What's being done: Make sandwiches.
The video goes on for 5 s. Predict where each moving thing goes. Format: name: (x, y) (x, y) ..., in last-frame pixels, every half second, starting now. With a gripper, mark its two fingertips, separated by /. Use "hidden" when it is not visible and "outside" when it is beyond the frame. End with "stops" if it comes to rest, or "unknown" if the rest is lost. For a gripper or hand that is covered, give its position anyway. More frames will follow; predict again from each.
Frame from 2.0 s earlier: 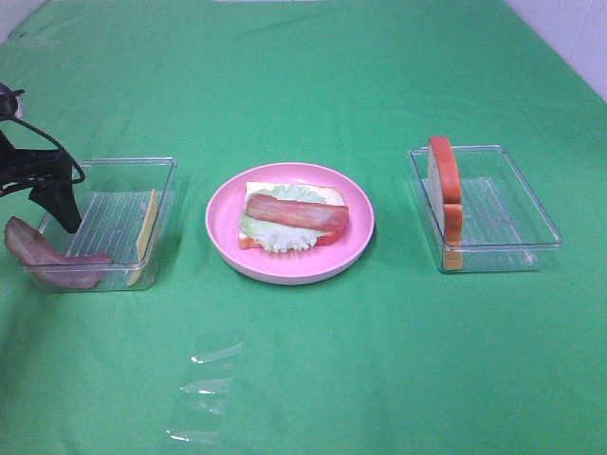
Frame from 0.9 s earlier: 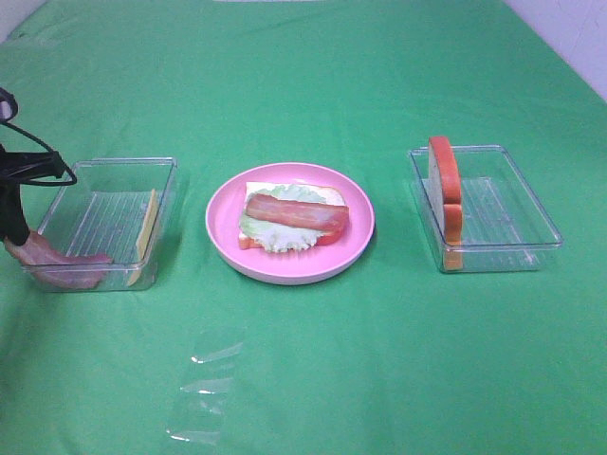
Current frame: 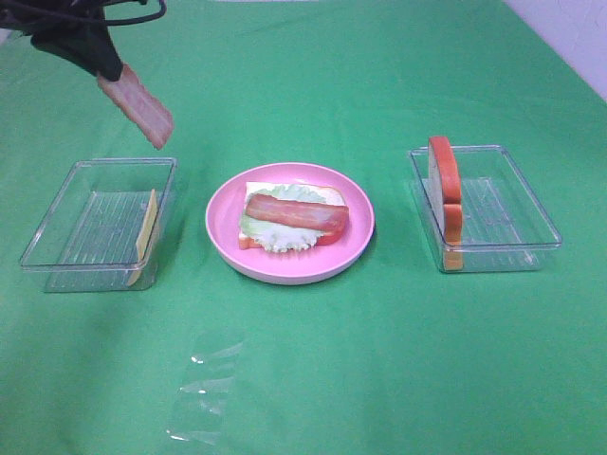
bacon strip: (134, 104) (251, 117) (338, 189) (335, 225) (306, 219) stops
left gripper: (108, 78)/(118, 79) (227, 93)/(236, 95) (325, 165)/(334, 166) (314, 205)/(323, 207) (264, 202)/(274, 204) (248, 195)/(276, 199) (219, 135)/(283, 146) (193, 69)/(286, 82) (160, 35)/(266, 42) (101, 112)/(213, 119) (67, 172)/(177, 174)

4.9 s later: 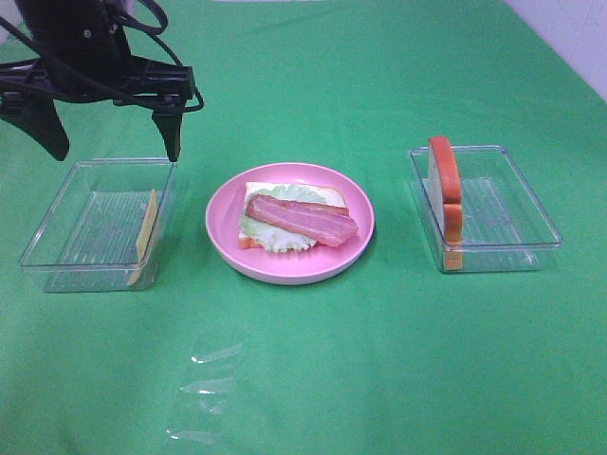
left gripper: (61, 160)/(174, 161) (83, 204)/(187, 208) (106, 228)/(204, 228) (108, 234)/(206, 229) (115, 243)/(201, 238) (141, 235)/(163, 240) (144, 237)/(155, 241) (138, 239)/(150, 244) (137, 240)/(150, 245) (136, 241)/(150, 245) (143, 226)/(157, 228)

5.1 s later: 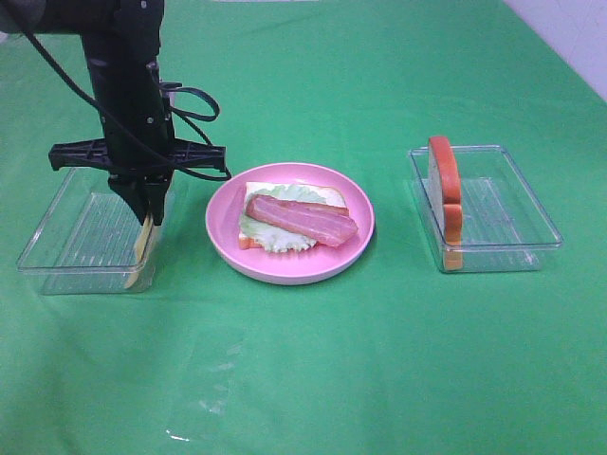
yellow cheese slice: (143, 241) (146, 237) (168, 193) (232, 145) (312, 178) (320, 219) (298, 210) (284, 209) (283, 215) stops
left gripper: (144, 224)/(158, 226) (149, 217)/(159, 219) (172, 167)/(183, 169) (227, 115)/(237, 117) (308, 150)/(317, 150) (314, 196)/(324, 196) (278, 190)/(289, 191) (238, 182)/(279, 182) (210, 140)/(291, 140) (85, 139)/(170, 140) (0, 147)/(85, 148)

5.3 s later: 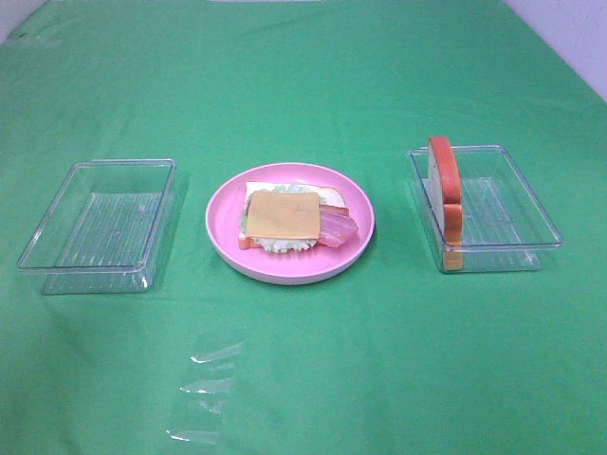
white bread slice: (445, 202) (445, 202) (445, 202) (445, 202) (445, 202) (445, 202) (445, 202) (445, 202) (445, 202) (413, 182) (370, 155)
right gripper: outside outside outside outside outside outside outside (488, 157)/(573, 147) (405, 163)/(482, 152) (383, 156)/(443, 150) (356, 131)/(397, 131)

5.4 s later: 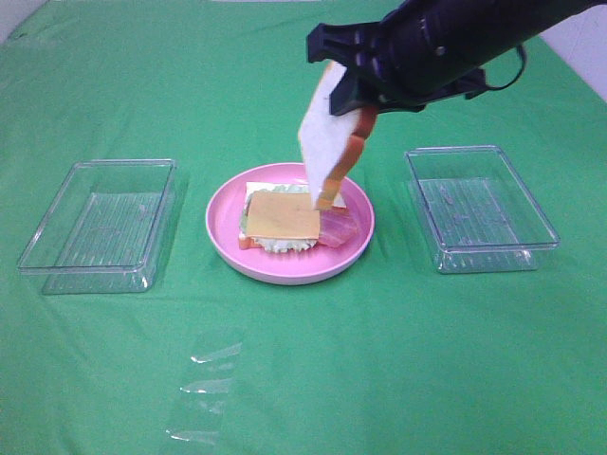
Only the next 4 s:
white bread slice: (336, 133) (274, 175) (273, 192) (284, 196) (292, 200) (307, 208) stops
right gripper: (335, 111)/(360, 116) (273, 151)/(298, 159) (276, 166)/(300, 177) (255, 170)/(318, 188) (272, 188)/(333, 195) (315, 203)/(382, 205) (396, 200)/(472, 178) (467, 220)/(552, 191) outside

